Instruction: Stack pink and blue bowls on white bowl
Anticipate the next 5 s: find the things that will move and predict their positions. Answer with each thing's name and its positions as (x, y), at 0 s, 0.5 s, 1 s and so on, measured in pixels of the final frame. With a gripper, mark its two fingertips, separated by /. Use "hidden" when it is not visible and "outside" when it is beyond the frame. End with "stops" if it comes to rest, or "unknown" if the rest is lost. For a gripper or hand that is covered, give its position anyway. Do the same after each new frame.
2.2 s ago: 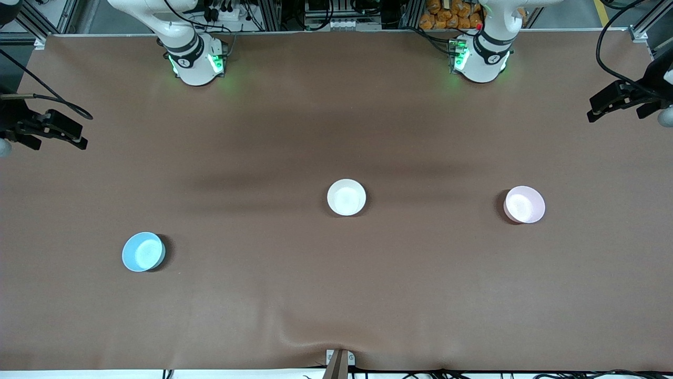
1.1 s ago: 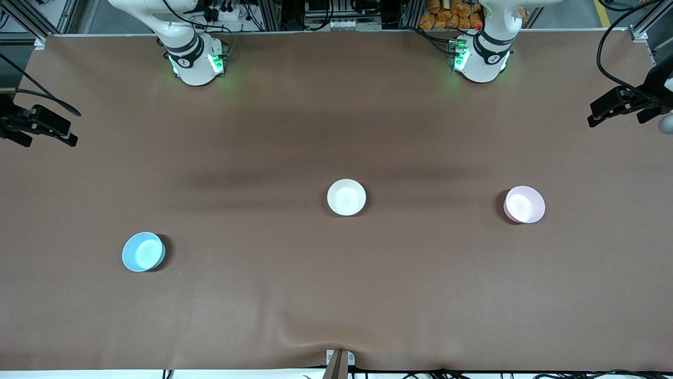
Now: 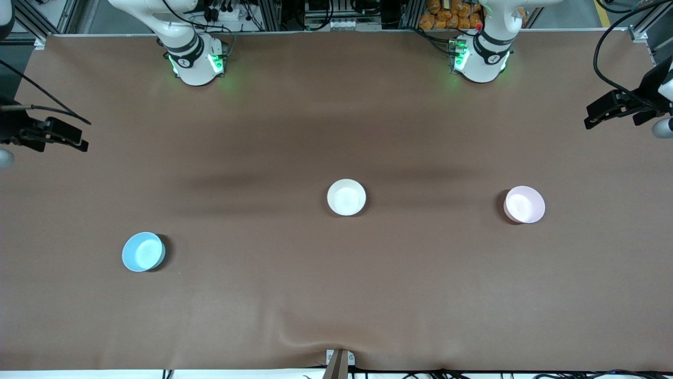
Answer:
blue bowl: (143, 252) (143, 252) (143, 252) (143, 252) (143, 252) (143, 252) (142, 253) (139, 256) (129, 260) (113, 263) (104, 263)
pink bowl: (524, 204) (524, 204) (524, 204) (524, 204) (524, 204) (524, 204) (524, 204) (523, 204) (503, 203) (455, 199) (399, 191)
robot's left gripper: (588, 126)/(632, 122) (585, 126)/(629, 122) (582, 127)/(625, 124) (575, 138)/(617, 134) (559, 180)/(593, 175) (543, 200)/(572, 196) (538, 206)/(565, 204) (532, 206)/(549, 205) (530, 207)/(530, 207) (470, 202)/(471, 202) (412, 187)/(413, 187)
robot's right gripper: (46, 148)/(86, 148) (52, 170)/(88, 173) (73, 205)/(105, 209) (88, 228)/(117, 233) (104, 238)/(129, 247) (114, 245)/(138, 254) (122, 247)/(133, 252) (126, 251)/(126, 251) (118, 254)/(119, 254) (97, 257)/(98, 257) (91, 257)/(92, 257)

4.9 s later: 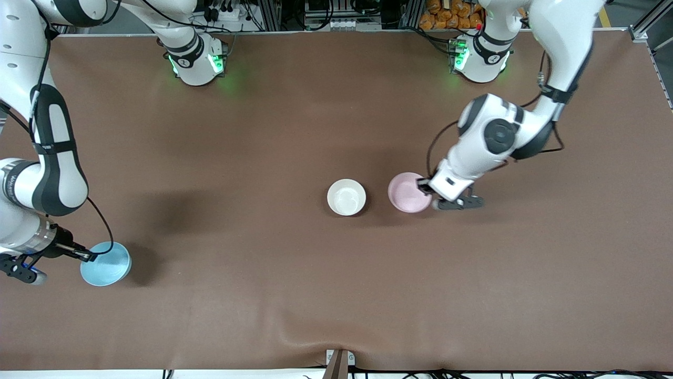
blue bowl: (105, 264) (103, 257) (117, 255) (144, 256) (173, 257) (210, 253) (280, 230) (315, 212) (336, 203) (346, 198) (347, 196)
pink bowl: (409, 193) (369, 187) (350, 186) (348, 189) (347, 193) (347, 196) (347, 196) (347, 196) (347, 196) hidden hidden
robot's left gripper: (425, 192)/(426, 192) (385, 183)/(386, 183) (363, 183)/(364, 183) (363, 183)/(364, 182) (355, 187)/(370, 184) (422, 199)/(452, 187) (501, 191)/(536, 181) (540, 177)/(578, 170) (558, 168)/(598, 162) (564, 152)/(606, 144) (594, 130)/(637, 122)
robot's right gripper: (92, 257)/(93, 258) (89, 251)/(90, 252) (104, 247)/(105, 247) (123, 249)/(124, 250) (162, 249)/(163, 249) (188, 247)/(188, 248) (269, 219)/(270, 220) (303, 198)/(304, 198) (327, 188)/(327, 188) (335, 184)/(336, 185) (331, 179)/(339, 190)

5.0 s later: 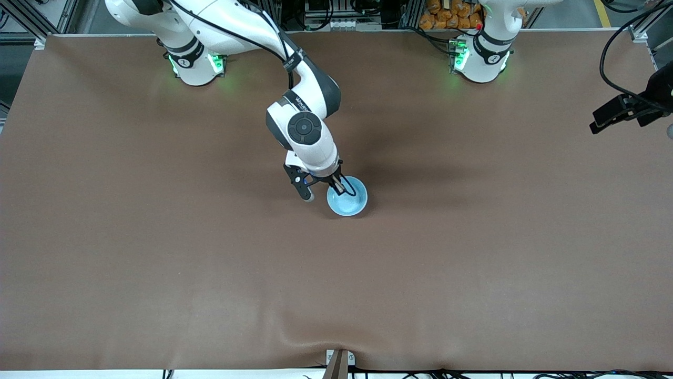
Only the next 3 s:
robot's left gripper: (593, 131)/(636, 124) (589, 131)/(631, 124) (587, 132)/(630, 126) (587, 132)/(630, 126) (577, 129)/(620, 123) (575, 125)/(618, 120) (578, 119)/(622, 113)
robot's right gripper: (332, 179)/(338, 188) (289, 196)/(308, 218) (216, 210)/(242, 227) (135, 204)/(166, 214) (72, 183)/(107, 186) (33, 151)/(74, 148) (31, 141)/(72, 140)

